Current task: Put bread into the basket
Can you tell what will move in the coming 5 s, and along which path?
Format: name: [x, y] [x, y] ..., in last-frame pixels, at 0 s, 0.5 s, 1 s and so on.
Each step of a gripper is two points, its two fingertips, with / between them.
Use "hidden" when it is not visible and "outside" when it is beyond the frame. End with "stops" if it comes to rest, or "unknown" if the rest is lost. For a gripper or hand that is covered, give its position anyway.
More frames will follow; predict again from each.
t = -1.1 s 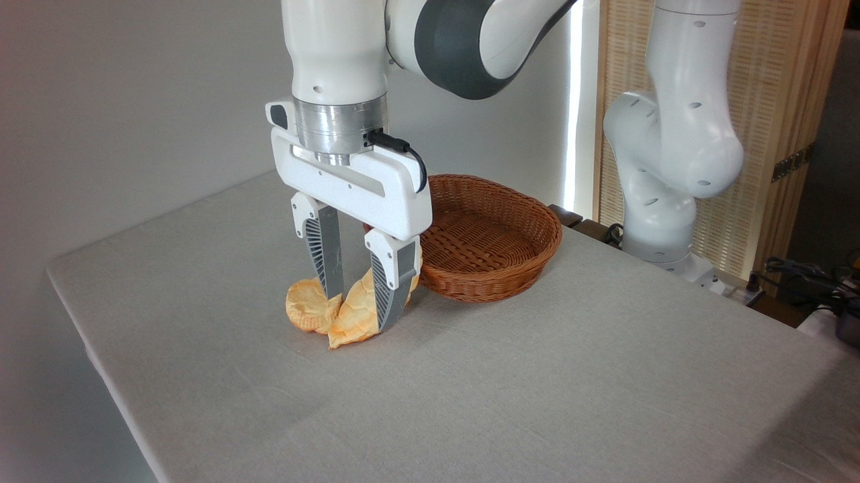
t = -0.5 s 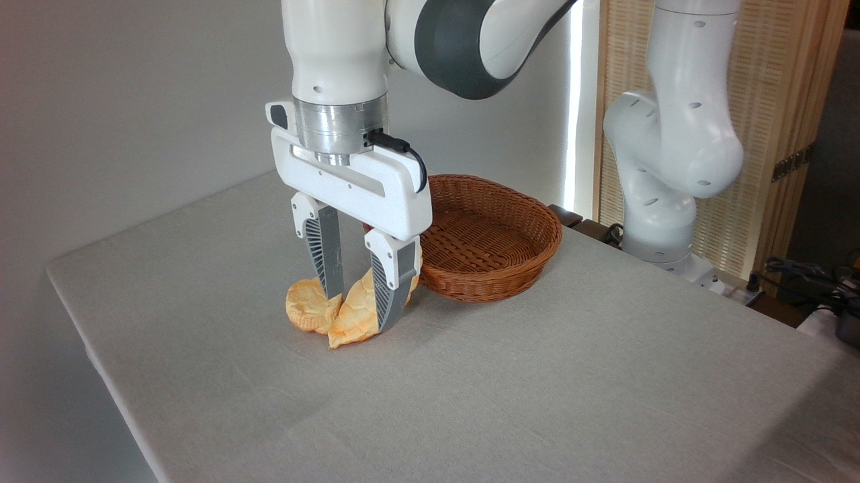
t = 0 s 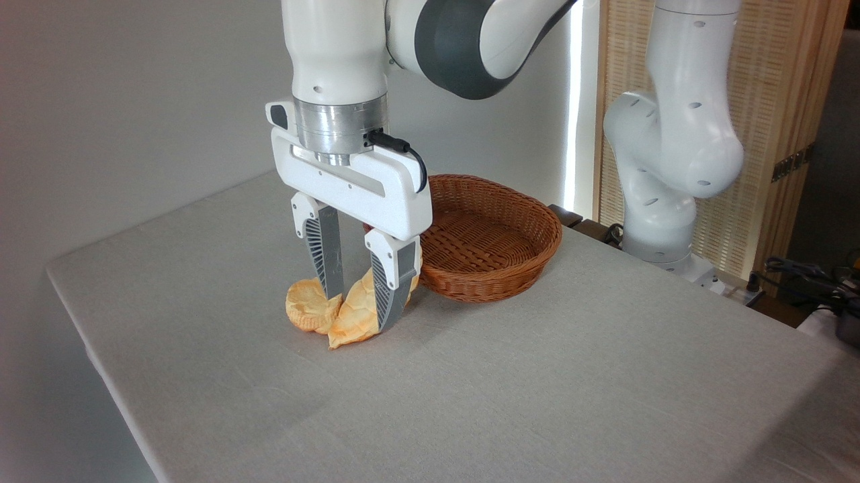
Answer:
small round bread roll: [313, 306] [313, 306] [313, 306] [313, 306] [311, 306] [311, 303] [312, 300] [310, 298] [299, 277] [325, 232] [365, 213]
robot gripper: [335, 301]/[383, 333] [335, 301]/[383, 333] [321, 285]/[361, 317] [307, 269]/[339, 300] [295, 281]/[319, 310] [296, 299]/[313, 321] [300, 305]/[312, 319] [299, 303]/[309, 316] [286, 281]/[296, 292] [312, 236]/[323, 246] [347, 209]/[361, 221]

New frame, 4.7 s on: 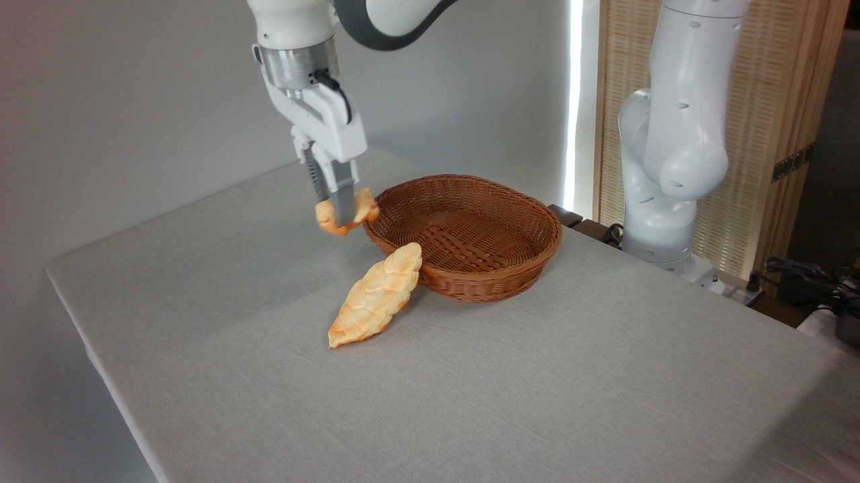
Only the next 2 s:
small round bread roll: [347, 211] [377, 215] [408, 220] [438, 224] [438, 224]
robot gripper: [333, 215]/[345, 224] [356, 205]/[372, 219] [378, 195]/[399, 213] [400, 185]/[426, 208] [329, 212]/[367, 239]

